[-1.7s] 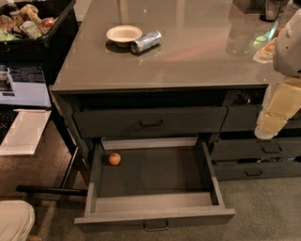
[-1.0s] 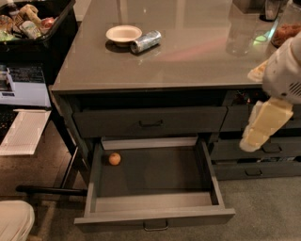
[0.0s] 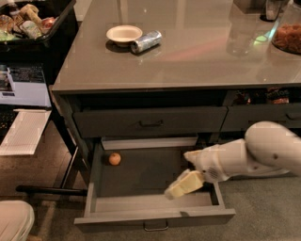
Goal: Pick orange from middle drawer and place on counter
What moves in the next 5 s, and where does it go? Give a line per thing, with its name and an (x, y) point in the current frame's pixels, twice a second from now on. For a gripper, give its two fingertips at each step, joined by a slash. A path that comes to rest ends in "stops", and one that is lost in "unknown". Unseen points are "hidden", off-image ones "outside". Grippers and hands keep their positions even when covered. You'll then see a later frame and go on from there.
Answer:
robot gripper: (168, 195)/(186, 155) (158, 191)/(177, 154) (150, 186)/(171, 151) (144, 179)/(165, 147) (137, 171)/(157, 143) (130, 170)/(148, 140) (122, 171)/(136, 139) (115, 173)/(127, 140) (109, 174)/(120, 142) (109, 176)/(119, 143) (111, 181)/(119, 146)

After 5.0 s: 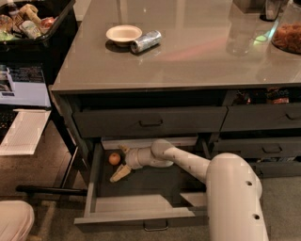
orange: (115, 159) (115, 159) (113, 162) (112, 164) (114, 164) (117, 164) (124, 159) (129, 150) (131, 136) (128, 117) (124, 107)
robot gripper: (111, 181)/(119, 146) (110, 180)/(116, 150) (108, 177)/(113, 155) (108, 173)/(110, 158) (110, 171)/(112, 158) (114, 172)/(115, 158) (121, 167)/(121, 153) (127, 159)/(126, 144) (130, 146)/(129, 131) (127, 128)/(126, 113) (123, 119)/(122, 104)

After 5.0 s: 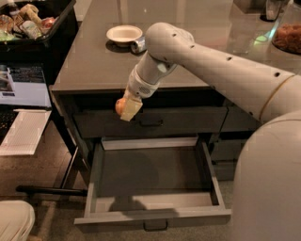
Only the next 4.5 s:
orange: (124, 107) (126, 103) (131, 88) (138, 66) (141, 57) (143, 58) (144, 67) stops
robot gripper: (123, 119)/(122, 104) (125, 116)/(124, 99) (130, 102)/(129, 84) (137, 81)/(136, 62) (139, 71)/(139, 53) (137, 70)/(141, 54) (136, 76)/(142, 63) (135, 75)/(142, 62) (135, 74)/(142, 62) (132, 74)/(145, 60)

